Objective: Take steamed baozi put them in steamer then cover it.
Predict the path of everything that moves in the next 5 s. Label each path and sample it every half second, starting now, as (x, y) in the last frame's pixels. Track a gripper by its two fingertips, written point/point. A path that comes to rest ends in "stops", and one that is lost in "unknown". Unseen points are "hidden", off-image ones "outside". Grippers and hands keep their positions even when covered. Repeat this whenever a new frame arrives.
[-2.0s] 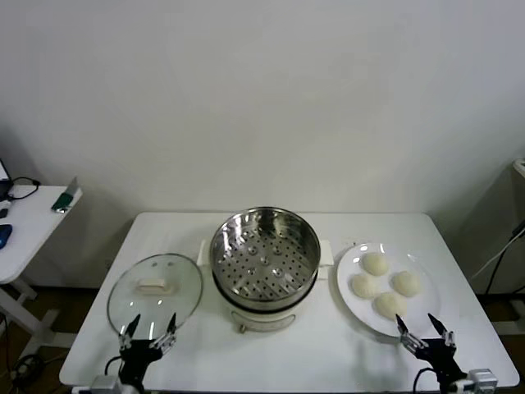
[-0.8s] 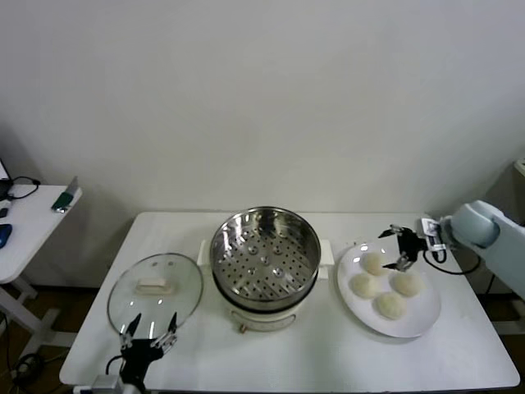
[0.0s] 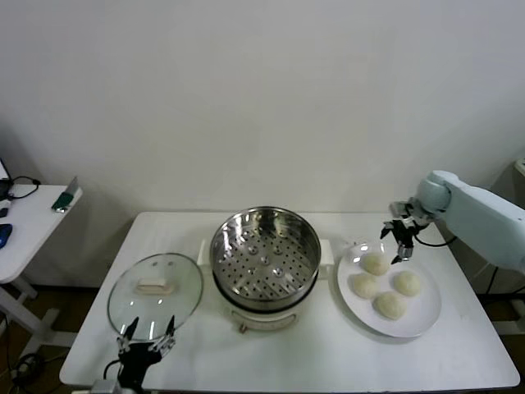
white baozi: (375, 263) (374, 263) (373, 262) (365, 237) (316, 202) (269, 224) (263, 236) stops
robot's right gripper: (385, 243)/(394, 268) (378, 250)/(386, 274) (376, 252)/(382, 272) (362, 219)/(372, 238) (295, 196)/(317, 211) (257, 224)/(282, 230) (255, 231)/(279, 235) (268, 212)/(298, 222) (352, 211)/(372, 237) (373, 254)/(384, 283) (369, 268)/(375, 296)

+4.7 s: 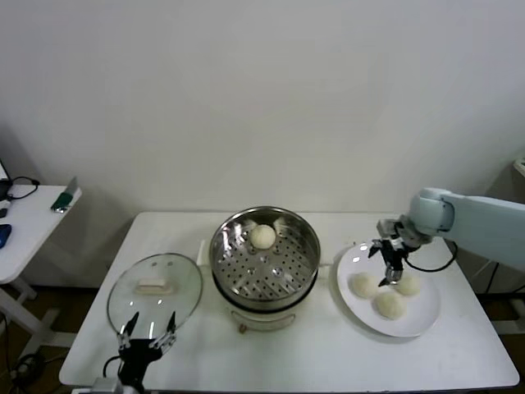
white baozi: (364, 285) (364, 285) (362, 282) (348, 237) (297, 232) (248, 240) (243, 248) (237, 256) stops
robot's right gripper: (372, 261)/(380, 290) (367, 271)/(372, 298) (364, 271)/(368, 293) (346, 218)/(351, 241) (276, 209)/(282, 233) (245, 236)/(252, 259) (237, 241)/(246, 268) (273, 221)/(285, 249) (378, 246)/(392, 277) (400, 284)/(411, 316) (394, 289)/(400, 320)

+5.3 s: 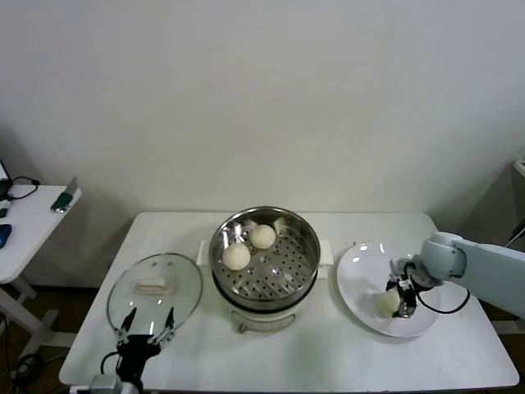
white baozi: (389, 303) (383, 281) (332, 223) (295, 243) (264, 284) stops
white baozi: hidden (406, 283) (406, 283) (406, 283) (406, 283) (406, 283) (406, 283) (406, 283) (406, 283) (405, 282) (394, 261)
robot's right gripper: (389, 291)/(395, 317) (381, 272)/(388, 295) (320, 202)/(339, 222) (263, 249)/(290, 260) (255, 281)/(281, 287) (256, 266)/(289, 276) (340, 214)/(366, 238) (405, 247)/(422, 276) (412, 265)/(424, 293) (405, 271)/(414, 296) (402, 258)/(409, 280)

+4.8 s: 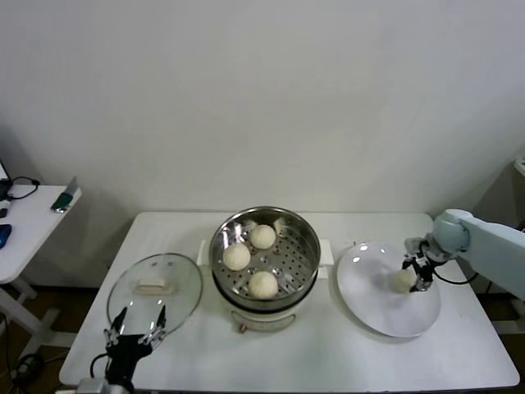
white baozi: (404, 281) (380, 231) (308, 218) (300, 235) (292, 251) (287, 261) stops
robot's left gripper: (125, 307)/(162, 304) (130, 303)/(167, 302) (131, 301)/(168, 300) (129, 303)/(167, 301) (129, 302)/(166, 299) (128, 300)/(165, 298) (129, 295)/(166, 293) (128, 286)/(165, 287) (118, 278)/(157, 282) (92, 263)/(132, 272) (122, 276)/(142, 290)
robot's right gripper: (407, 270)/(414, 292) (373, 217)/(381, 240) (307, 211)/(313, 237) (291, 245)/(296, 271) (289, 247)/(295, 272) (288, 230)/(295, 260) (298, 178)/(287, 206) (362, 166)/(338, 185) (413, 242)/(383, 250) (422, 293)/(390, 295) (422, 307)/(388, 306)

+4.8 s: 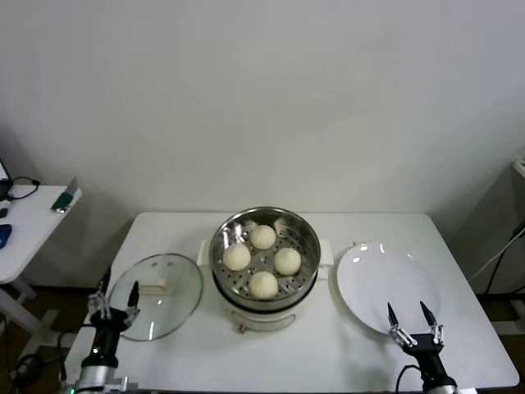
glass lid with white handle: (155, 296) (155, 296) (155, 296) (155, 296) (155, 296) (151, 292) (137, 273) (139, 240) (192, 241) (245, 243) (269, 247)
robot's left gripper: (109, 267)/(136, 280) (132, 280)/(145, 294) (141, 275)/(150, 290) (144, 270)/(150, 284) (149, 276)/(150, 280) (148, 277)/(148, 279) (129, 254)/(130, 256) (124, 218)/(125, 220) (179, 217)/(180, 219) (234, 213)/(235, 215) (266, 220)/(267, 222)
robot's right gripper: (421, 303)/(388, 304) (422, 311)/(389, 310) (427, 315)/(393, 313) (429, 319)/(394, 316) (429, 319)/(395, 317) (430, 317)/(395, 315) (431, 316)/(396, 314) (430, 313)/(396, 311) (435, 311)/(400, 308) (438, 315)/(402, 312) (443, 317)/(407, 313)

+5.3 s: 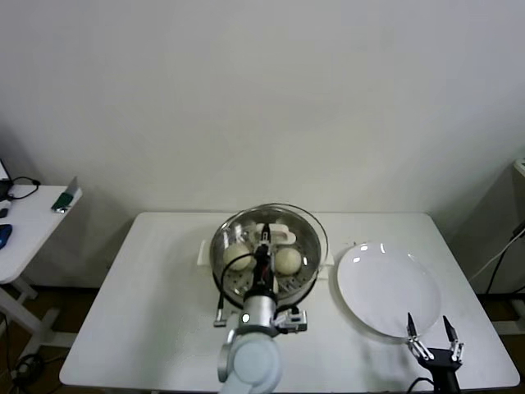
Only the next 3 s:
robot's left gripper: (267, 223)/(267, 225) (259, 227)/(259, 229) (260, 228)/(261, 231) (260, 221)/(265, 238) (238, 215)/(261, 239) (169, 217)/(206, 233) (136, 253)/(172, 260)
robot's right gripper: (445, 318)/(409, 313) (447, 318)/(411, 313) (448, 317)/(412, 312) (446, 314)/(410, 309) (448, 309)/(412, 304) (449, 305)/(412, 299) (447, 304)/(411, 299)

